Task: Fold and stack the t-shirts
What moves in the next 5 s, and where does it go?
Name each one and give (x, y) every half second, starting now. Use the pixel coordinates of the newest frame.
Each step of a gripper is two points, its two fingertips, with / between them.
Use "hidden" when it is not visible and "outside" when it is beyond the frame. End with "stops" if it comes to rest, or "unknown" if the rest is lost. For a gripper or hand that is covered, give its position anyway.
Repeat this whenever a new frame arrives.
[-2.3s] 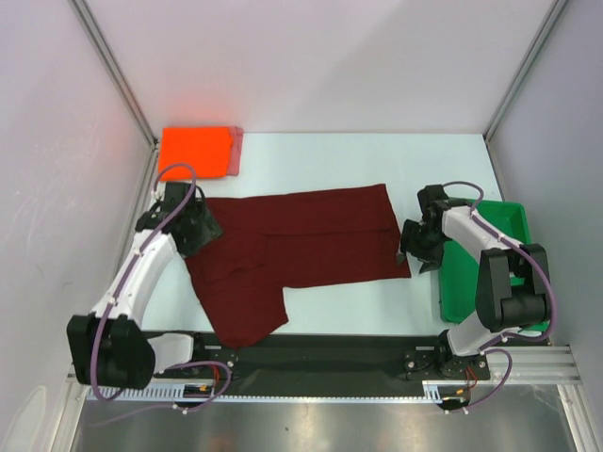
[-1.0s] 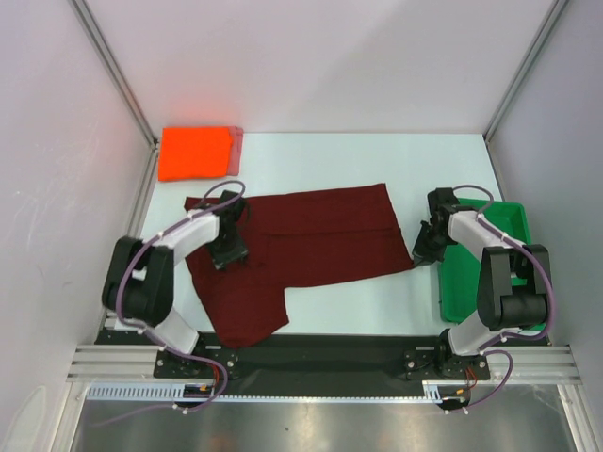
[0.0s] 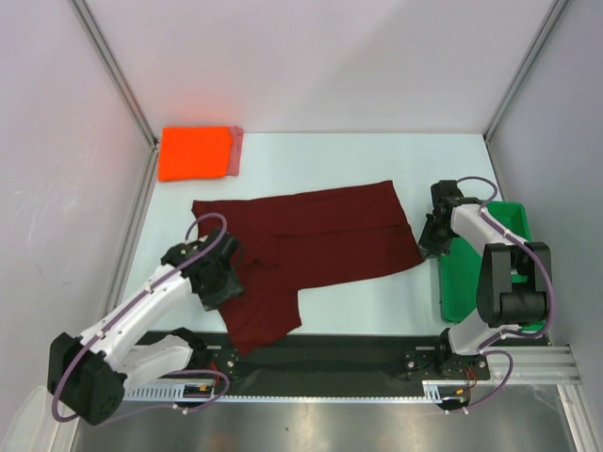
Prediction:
dark red t-shirt: (296, 250) (296, 250) (296, 250) (296, 250) (296, 250) (297, 247) (295, 237) (297, 230) (298, 225) stops
robot's left gripper: (221, 306)/(238, 297) (228, 345)/(245, 339) (233, 355)/(248, 350) (238, 347)/(252, 342) (248, 345)/(250, 345) (240, 316)/(240, 316) (231, 248)/(231, 248) (241, 202)/(241, 202) (230, 193)/(230, 193) (236, 190)/(236, 190) (226, 193)/(226, 193)
robot's right gripper: (424, 257)/(424, 257) (421, 258)/(421, 258) (422, 257)/(422, 257) (423, 258)/(423, 258) (423, 257)/(423, 257) (421, 251)/(421, 251) (415, 223)/(415, 223) (409, 214)/(409, 214) (406, 207)/(406, 207) stops

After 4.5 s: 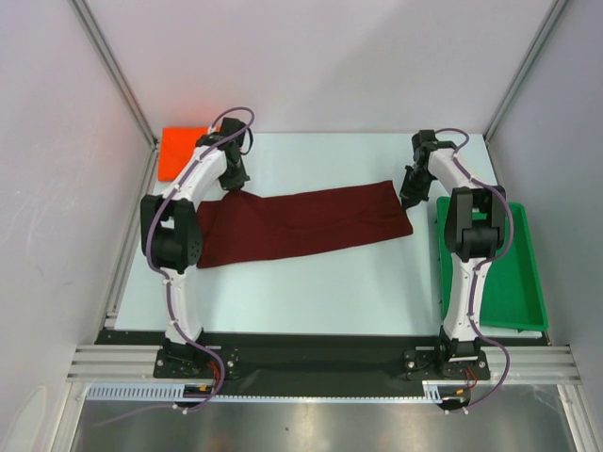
dark red t-shirt: (298, 224) (297, 223) (296, 222) (296, 223) (296, 223) (296, 224) (296, 225) (296, 225) (296, 226) (300, 228) (318, 237)
robot's left gripper: (236, 190)/(236, 190) (225, 192)/(225, 192) (222, 191)/(222, 191) (214, 196)/(231, 190) (200, 228)/(222, 219) (224, 260)/(232, 256) (215, 266)/(226, 258) (214, 232)/(228, 225) (222, 236)/(240, 229) (223, 232)/(244, 229) (263, 212)/(283, 214)
robot's right gripper: (404, 209)/(404, 209) (404, 204)/(404, 204) (404, 203)/(404, 203) (401, 206)/(405, 208) (401, 207)/(419, 212) (396, 222)/(397, 222) (397, 230)/(405, 232) (372, 186)/(392, 191) (376, 202)/(397, 203) (379, 215)/(400, 218) (366, 267)/(389, 269)

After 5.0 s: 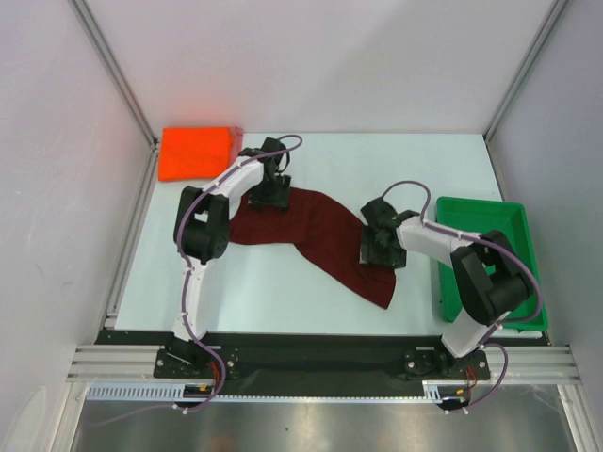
dark red t-shirt: (318, 236) (318, 247) (318, 249) (318, 249) (319, 247) (323, 235) (316, 220) stops
robot's left gripper: (263, 212)/(283, 214) (320, 184)/(332, 182) (311, 157)/(324, 151) (325, 198)/(343, 201) (311, 233)/(329, 235) (318, 196)/(336, 196) (300, 180)/(324, 179) (277, 259)/(299, 258) (278, 292)/(297, 284) (286, 304)/(300, 295) (292, 302)/(301, 296)
robot's right gripper: (366, 267)/(389, 269) (321, 316)/(345, 312) (324, 266)/(353, 266) (373, 232)/(400, 239) (390, 254)/(417, 262) (383, 252)/(409, 261) (360, 257)/(386, 263) (354, 263)/(373, 267) (355, 278)/(369, 282) stops

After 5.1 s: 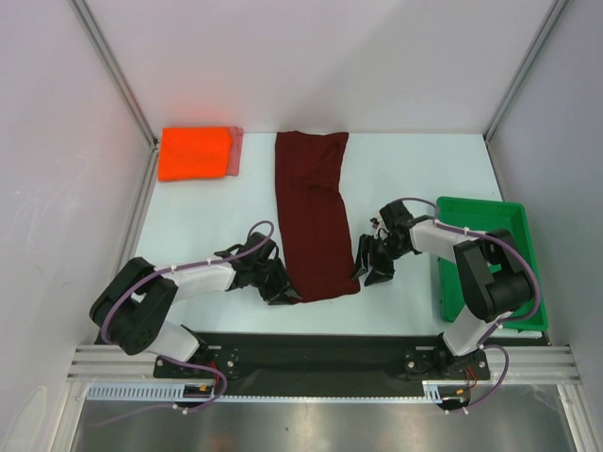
dark red t-shirt: (316, 218) (316, 218) (315, 225) (314, 228) (314, 224) (314, 209) stops
robot's left gripper: (292, 302)/(300, 297) (292, 301)/(296, 299) (286, 302)/(286, 302) (273, 320)/(273, 320) (274, 296)/(274, 296) (280, 227)/(280, 227) (281, 217)/(281, 217) (263, 204)/(283, 202) (294, 240)/(296, 240) (290, 258)/(291, 257) (287, 243)/(290, 243)
robot's right gripper: (351, 279)/(364, 284) (349, 283)/(361, 289) (356, 295)/(356, 295) (353, 321)/(353, 321) (348, 294)/(348, 294) (344, 228)/(344, 228) (345, 215)/(345, 215) (343, 201)/(358, 207) (333, 241)/(333, 241) (343, 257)/(343, 257) (334, 244)/(334, 244)

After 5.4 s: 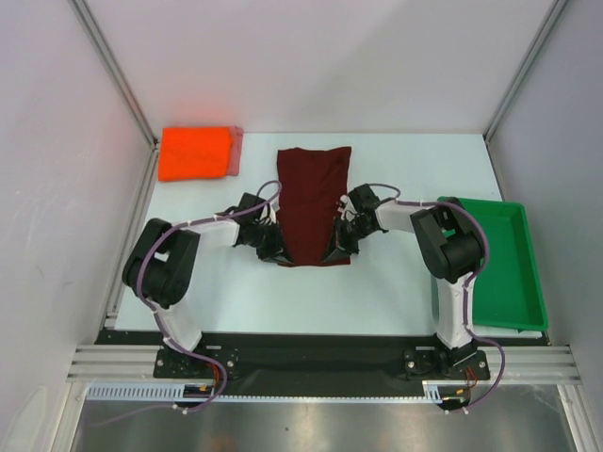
dark red t-shirt: (314, 206) (313, 206) (313, 206) (313, 206) (313, 206) (310, 224) (308, 238) (310, 217) (311, 208) (312, 199) (311, 198)
robot's left gripper: (291, 262)/(292, 262) (261, 270)/(282, 267) (267, 270)/(284, 262) (276, 265)/(288, 258) (282, 263)/(285, 261) (276, 276)/(276, 276) (270, 291)/(270, 291) (280, 204)/(280, 204) (283, 187)/(283, 187) (286, 173)/(286, 173) (273, 179)/(289, 171)
robot's right gripper: (324, 261)/(324, 261) (347, 270)/(358, 275) (344, 259)/(357, 267) (344, 257)/(351, 262) (344, 260)/(345, 261) (345, 275)/(345, 275) (345, 293)/(345, 293) (344, 206)/(344, 206) (344, 186)/(344, 186) (344, 171)/(344, 171) (338, 166)/(345, 174)

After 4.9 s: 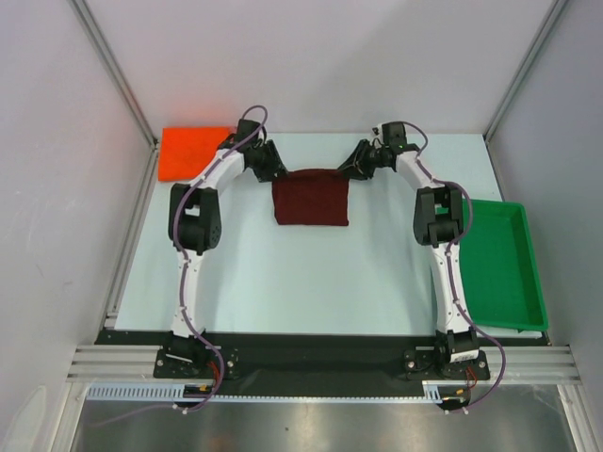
robot's left gripper: (278, 179)/(288, 173) (273, 164)/(281, 160) (292, 223)/(292, 223) (283, 226)/(284, 225) (291, 215)/(292, 215) (292, 196)/(294, 195) (300, 181)/(300, 180) (280, 178)/(283, 174) (290, 201)/(293, 198) (283, 225)/(286, 222) (253, 225)/(261, 221)
robot's right gripper: (338, 170)/(343, 175) (357, 158)/(367, 166) (337, 224)/(337, 224) (340, 217)/(340, 217) (328, 204)/(328, 204) (327, 186)/(327, 186) (322, 178)/(322, 178) (350, 176)/(350, 176) (335, 164)/(335, 164) (326, 216)/(326, 216) (339, 215)/(339, 215)

